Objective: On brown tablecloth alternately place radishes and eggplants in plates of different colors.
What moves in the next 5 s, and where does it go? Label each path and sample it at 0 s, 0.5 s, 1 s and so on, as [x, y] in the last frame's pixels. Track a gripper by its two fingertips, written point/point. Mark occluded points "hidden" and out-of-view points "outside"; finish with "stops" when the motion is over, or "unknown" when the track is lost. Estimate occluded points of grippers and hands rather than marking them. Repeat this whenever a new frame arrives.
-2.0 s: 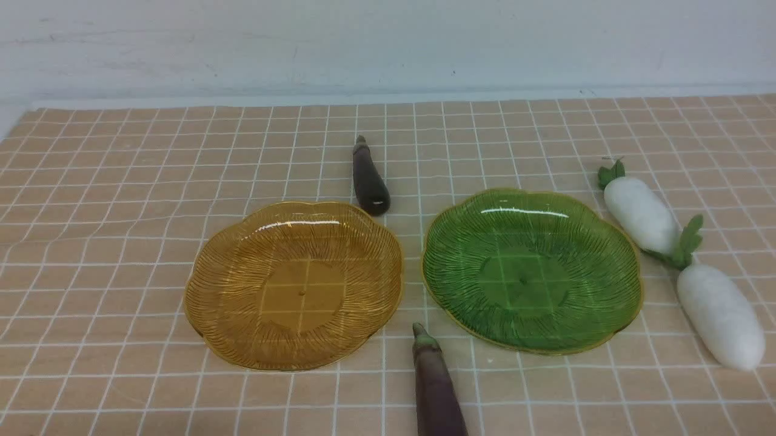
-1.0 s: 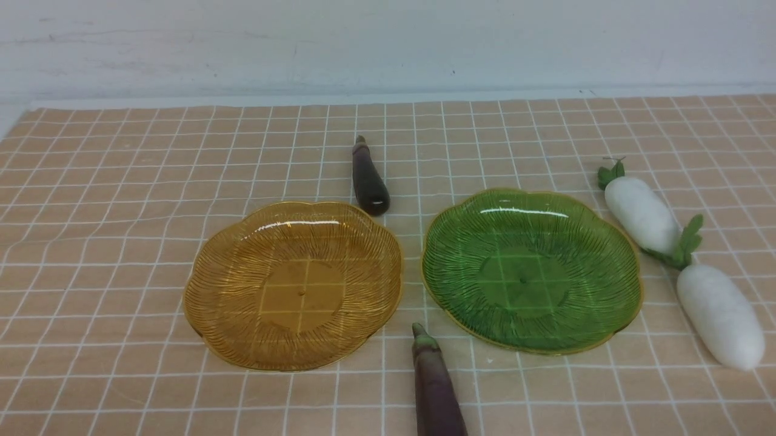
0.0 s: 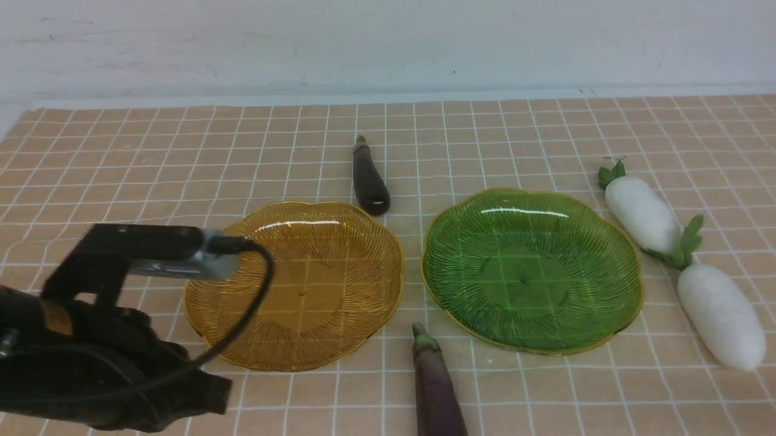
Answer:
purple eggplant with green stem: [436, 391] [436, 391] [436, 391] hidden [297, 259] [271, 293] [293, 299] stops
dark purple eggplant: [370, 179] [370, 179] [370, 179] [370, 179] [370, 179] [370, 179] [370, 179] [364, 163] [347, 112] [304, 56] [233, 159]
robot's left gripper: [313, 421]/[313, 421] [431, 400]/[442, 404] [414, 435]/outside [395, 378]/[431, 387] [243, 277]/[275, 278] [234, 285]/[290, 286] [305, 134]/[345, 130] [346, 149]/[383, 146] [370, 184]/[393, 180] [320, 8]/[347, 7] [226, 185]/[255, 189]

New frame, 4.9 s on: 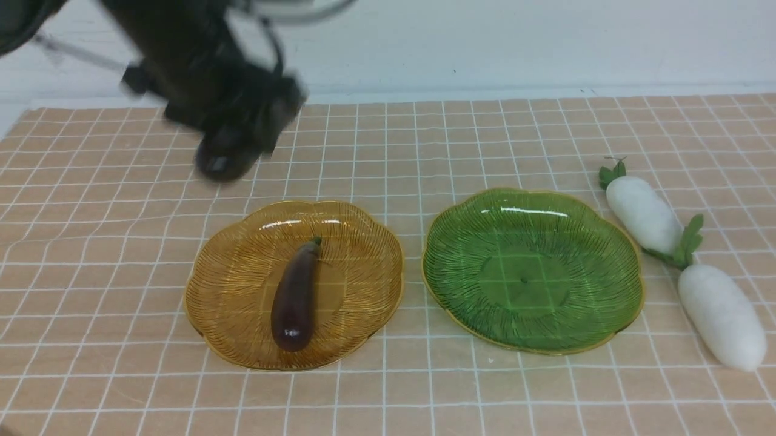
dark purple eggplant: [235, 136] [224, 254] [247, 282] [261, 298] stops
white radish with green leaves: [712, 303] [712, 303] [724, 295] [686, 285] [574, 272] [508, 268] [516, 271] stops
white radish with green leaves: [639, 211] [639, 211] [639, 211] [639, 211] [639, 211] [639, 211] [642, 211] [623, 186] [581, 249] [567, 270] [567, 270]
robot's left gripper: [256, 115]/[285, 117] [226, 270]/[252, 272] [222, 282]/[270, 284] [231, 240]/[235, 240] [203, 217]/[203, 217] [195, 228]/[195, 228] [170, 203]/[170, 203] [56, 230]/[56, 230] outside outside outside
robot's right gripper: outside [746, 251]/outside [684, 310]/[745, 305] [650, 215]/[696, 222] [500, 240]/[545, 240] [636, 174]/[695, 174] [623, 196]/[666, 195] [549, 246]/[593, 248] [654, 149]/[703, 147] outside outside

